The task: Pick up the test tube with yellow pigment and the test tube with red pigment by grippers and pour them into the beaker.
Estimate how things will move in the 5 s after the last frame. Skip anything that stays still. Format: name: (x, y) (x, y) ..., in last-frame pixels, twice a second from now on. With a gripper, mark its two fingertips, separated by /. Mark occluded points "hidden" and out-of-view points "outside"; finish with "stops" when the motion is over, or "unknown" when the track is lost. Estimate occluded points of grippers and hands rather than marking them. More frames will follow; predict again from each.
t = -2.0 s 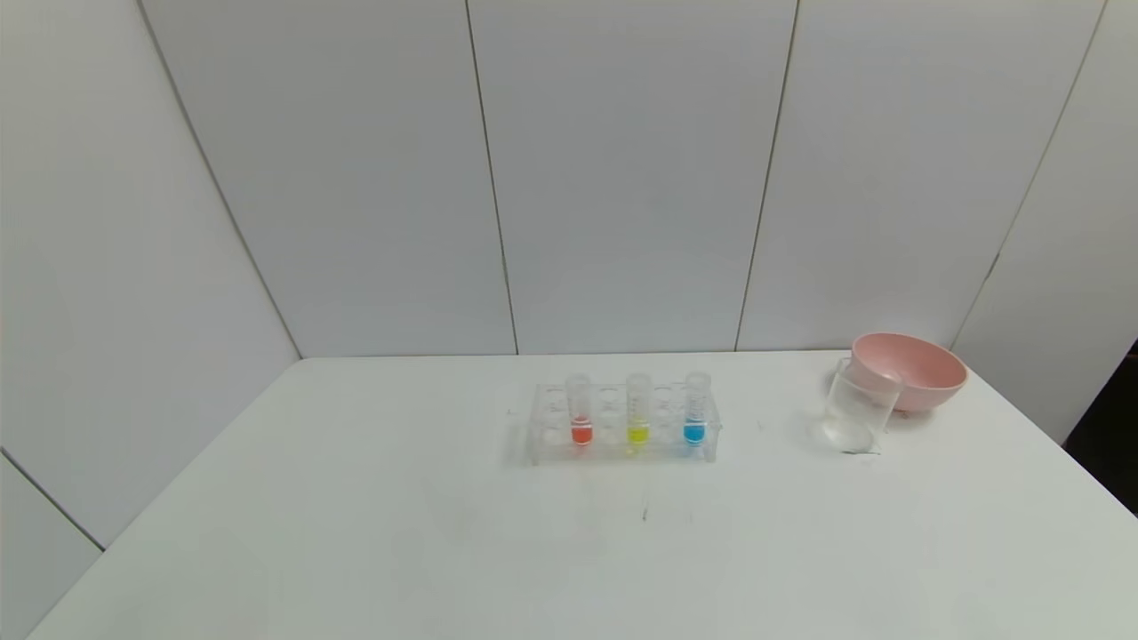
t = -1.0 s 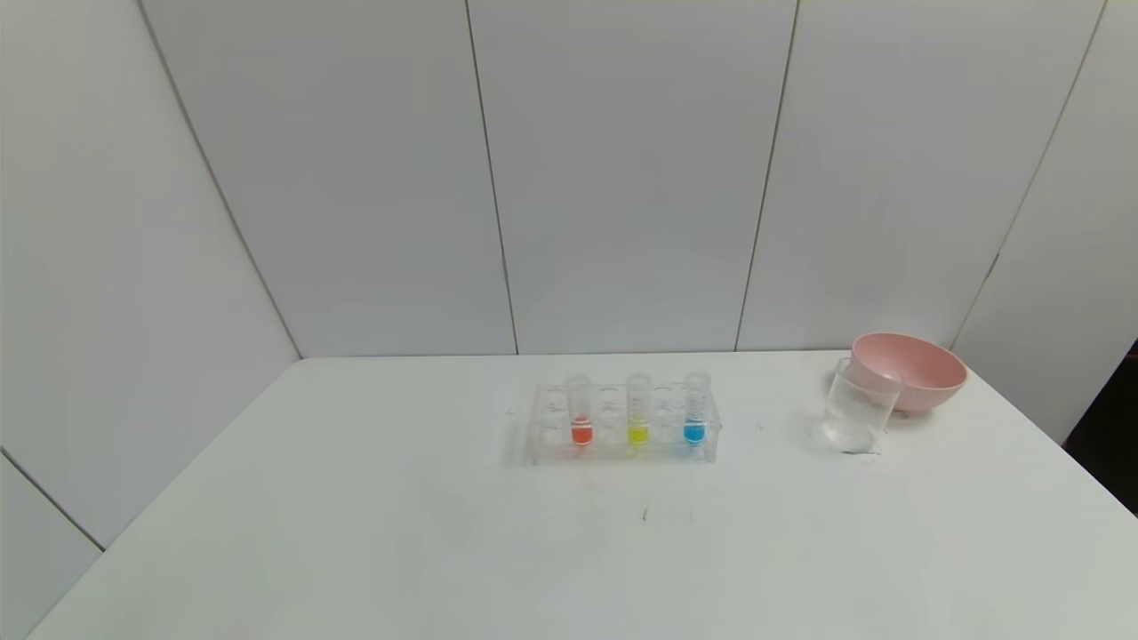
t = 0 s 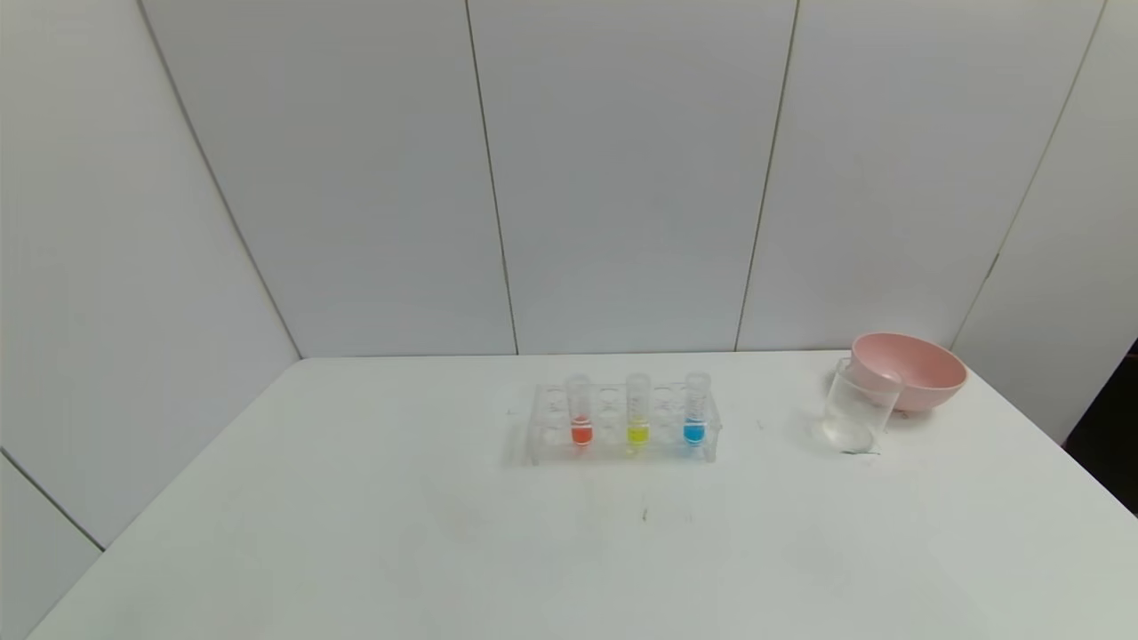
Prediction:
robot's right gripper: outside outside (941, 445)/(1031, 437) (840, 488)/(933, 474) (713, 512)/(814, 493) (610, 499)/(709, 482) (548, 466)/(640, 454) (528, 432)/(613, 423) (536, 403)/(614, 397) stops

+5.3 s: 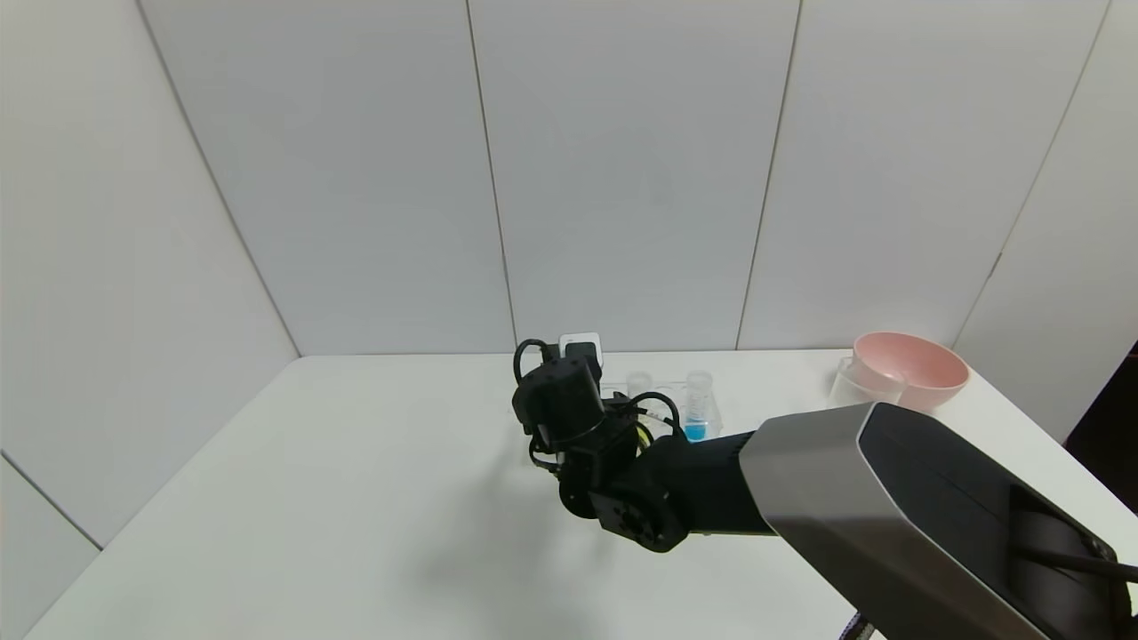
test tube with red liquid: hidden hidden hidden hidden hidden hidden hidden (800, 404) (837, 397) (905, 386) (948, 367)
robot's right gripper: (543, 398)/(616, 393) (566, 396)/(593, 395) (570, 394)/(589, 392) (566, 368)/(587, 366) (566, 353)/(588, 351) (575, 373)/(597, 370) (618, 415)/(640, 408) (741, 405)/(760, 398) (854, 378)/(869, 370) (913, 374)/(927, 366) (943, 348)/(957, 340)

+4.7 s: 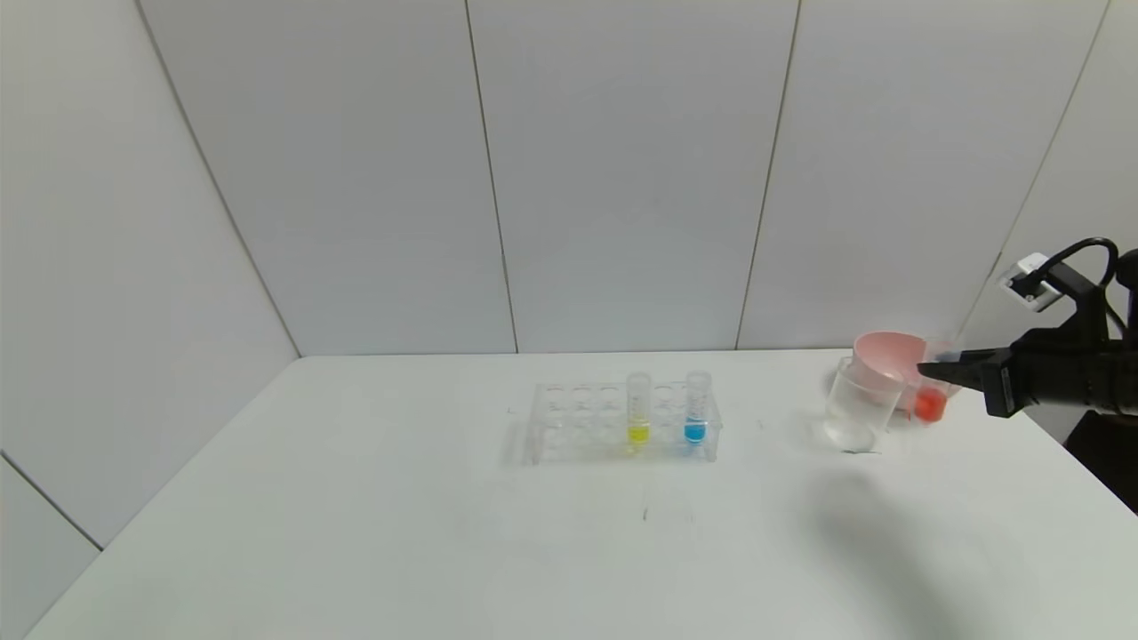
test tube with red liquid: (937, 380) (956, 357) (945, 353) (944, 345) (957, 346) (959, 356) (950, 361) (946, 365) (945, 360) (935, 350) (930, 350)
robot's right gripper: (927, 368)/(941, 360) (942, 350)/(955, 342) (929, 347)/(942, 339) (929, 337)/(940, 327) (940, 339)/(948, 325) (944, 357)/(948, 341) (932, 362)/(934, 344) (936, 370)/(937, 352) (934, 364)/(934, 346) (925, 356)/(926, 338) (922, 356)/(922, 338)

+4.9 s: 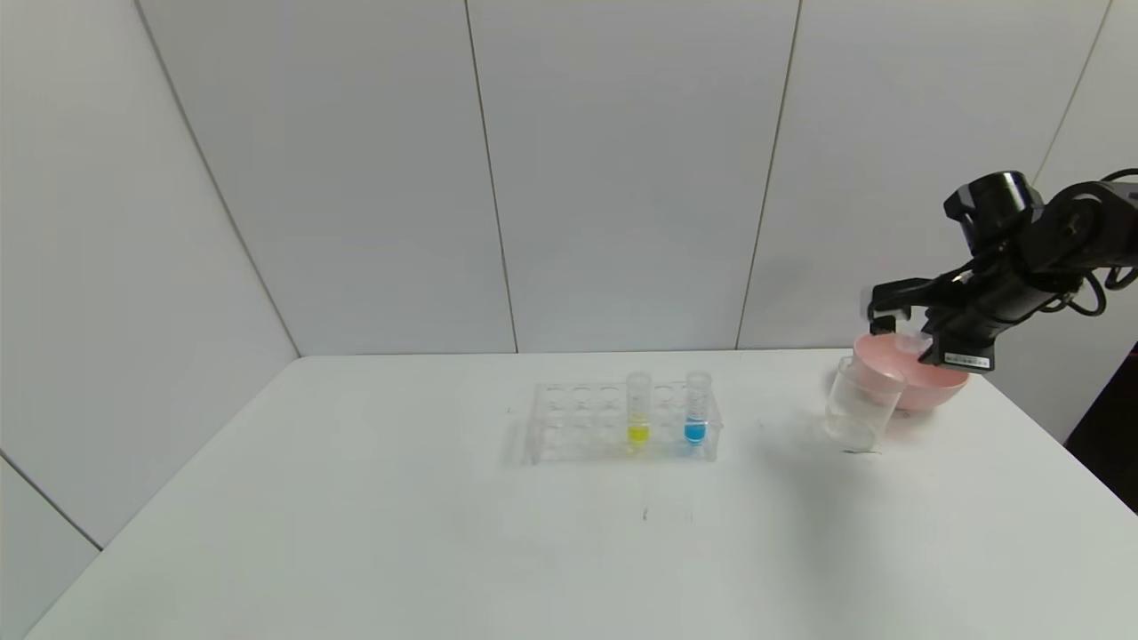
test tube with red liquid: (932, 350) (923, 347) (920, 346) (920, 341) (912, 332) (909, 326) (911, 322) (930, 321) (950, 336) (966, 321) (971, 305)
robot's right gripper: (924, 356)/(924, 338) (916, 353)/(916, 335) (918, 354)/(916, 336) (923, 345)/(920, 326) (921, 333)/(916, 315) (917, 327)/(911, 309) (919, 319)/(912, 301) (925, 317)/(920, 298) (934, 337)/(940, 320) (944, 321)/(960, 312) (968, 294)/(989, 293)

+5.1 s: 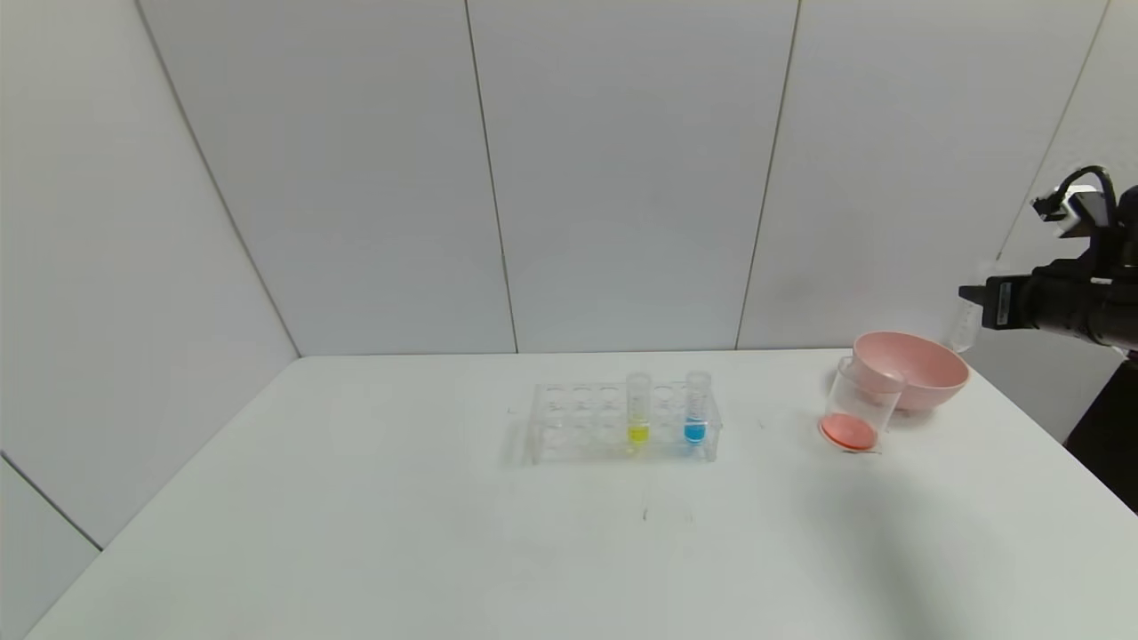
test tube with red liquid: (971, 306) (934, 308) (921, 322) (923, 324) (925, 325) (911, 356) (894, 366) stops
robot's right gripper: (965, 292)/(986, 291) (932, 296)/(951, 297) (919, 308)/(937, 310) (923, 309)/(941, 311) (923, 310)/(941, 312) (909, 309)/(955, 314) (904, 303)/(965, 310) (908, 315)/(979, 323) (930, 373)/(1013, 378) (876, 427)/(974, 426) (744, 445)/(848, 444)

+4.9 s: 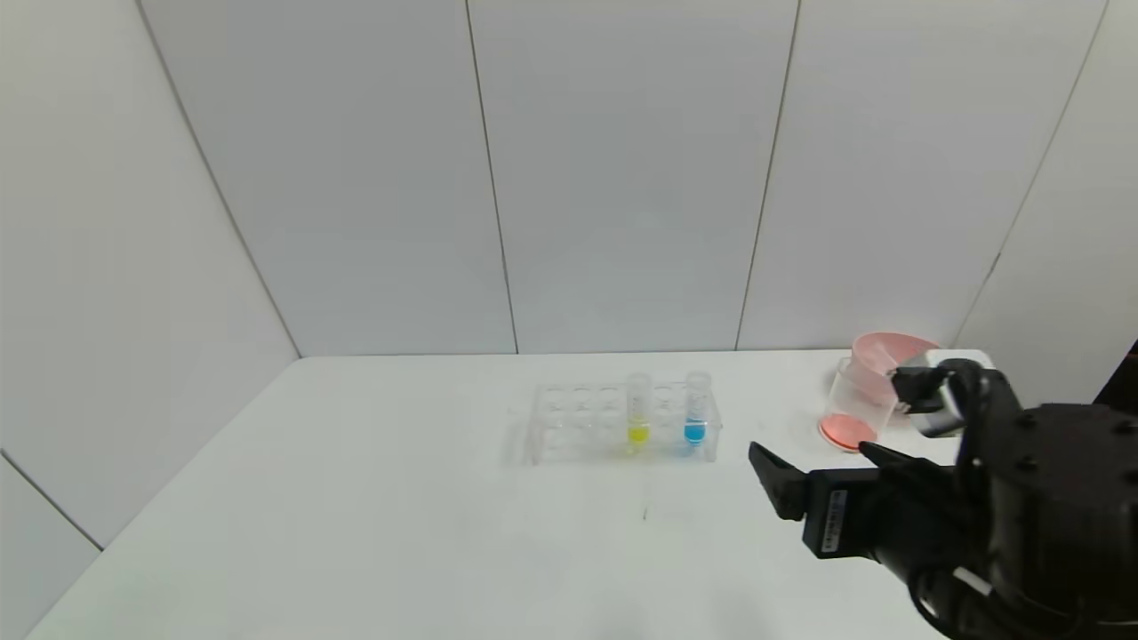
robot's right gripper: (762, 446)/(866, 445) (645, 445)/(739, 442) (603, 424)/(687, 420) (606, 406)/(683, 403) (600, 397)/(674, 394) (601, 397)/(674, 394) (599, 395)/(672, 392) (598, 396)/(671, 393) (601, 393)/(672, 390) (617, 390)/(661, 389) (630, 391)/(650, 391)

